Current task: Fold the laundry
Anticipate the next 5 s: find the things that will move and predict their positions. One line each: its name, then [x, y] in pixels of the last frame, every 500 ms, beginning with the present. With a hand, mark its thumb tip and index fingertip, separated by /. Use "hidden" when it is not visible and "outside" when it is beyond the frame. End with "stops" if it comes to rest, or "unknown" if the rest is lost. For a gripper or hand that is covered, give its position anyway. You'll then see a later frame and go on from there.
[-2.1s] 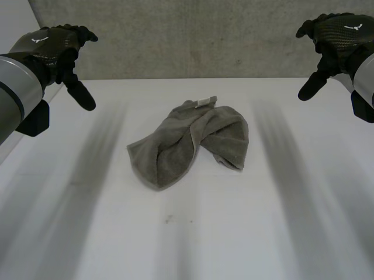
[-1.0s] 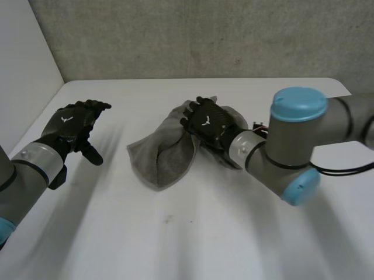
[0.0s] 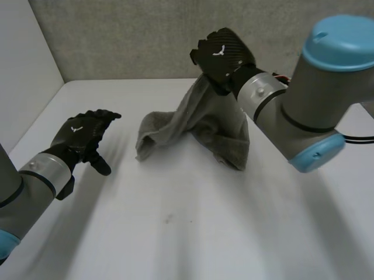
gray towel: [202, 121] [204, 131] [206, 137] [207, 141] [206, 144] [203, 147] [197, 158] [189, 174] [189, 119] [187, 85] [173, 160]
left robot hand: [108, 172]/[119, 116] [146, 194]/[160, 139] [165, 196]/[178, 144] [178, 192]/[191, 145] [191, 193]/[202, 149] [201, 201]/[209, 156] [186, 203]/[194, 166] [154, 201]/[164, 178] [134, 199]/[146, 185] outside [130, 184]/[140, 163]
right robot hand: [212, 83]/[198, 65] [228, 106]/[216, 88] [234, 111]/[222, 94] [236, 111]/[226, 96] [239, 112]/[230, 97] [242, 113]/[234, 99] [243, 137]/[234, 125] [241, 178]/[231, 167] [240, 202]/[229, 192] outside [245, 184]/[225, 154]

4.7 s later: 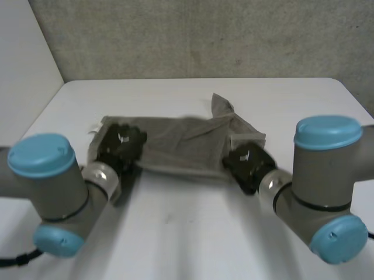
gray towel: [178, 147] [169, 169] [170, 169] [171, 170] [171, 167] [174, 161] [192, 157] [200, 155] [202, 148] [202, 140] [200, 142]
left robot hand: [135, 165]/[144, 145] [126, 197]/[138, 175] [125, 199]/[137, 177] [124, 202]/[137, 179] [123, 202]/[136, 178] [119, 201]/[132, 177] [109, 201]/[117, 175] [82, 163]/[92, 141] [88, 151]/[97, 132] [104, 148]/[110, 131] [108, 164]/[115, 149]
right robot hand: [236, 178]/[226, 164] [251, 187]/[225, 147] [244, 174]/[223, 147] [237, 162]/[222, 147] [252, 155]/[239, 139] [282, 146]/[273, 130] [324, 150]/[318, 135] [357, 151]/[343, 131] [342, 153]/[328, 133] [315, 155]/[305, 137] [314, 162]/[306, 146]

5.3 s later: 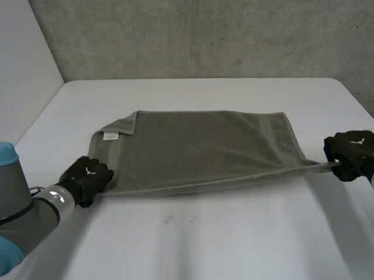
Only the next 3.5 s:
gray towel: [199, 151] [202, 159] [209, 111] [205, 116] [200, 121] [201, 132] [204, 147] [207, 162]
left robot hand: [100, 191]/[110, 177] [92, 197]/[105, 181] [35, 87]/[49, 63] [56, 98]/[66, 76] [77, 108]/[83, 90] [91, 117]/[96, 102] [101, 126]/[107, 113] [111, 135]/[117, 125]
right robot hand: [336, 170]/[330, 156] [342, 173]/[335, 159] outside outside [330, 113]/[323, 96] [325, 117]/[318, 102] [317, 125]/[311, 111] [310, 132]/[304, 120]

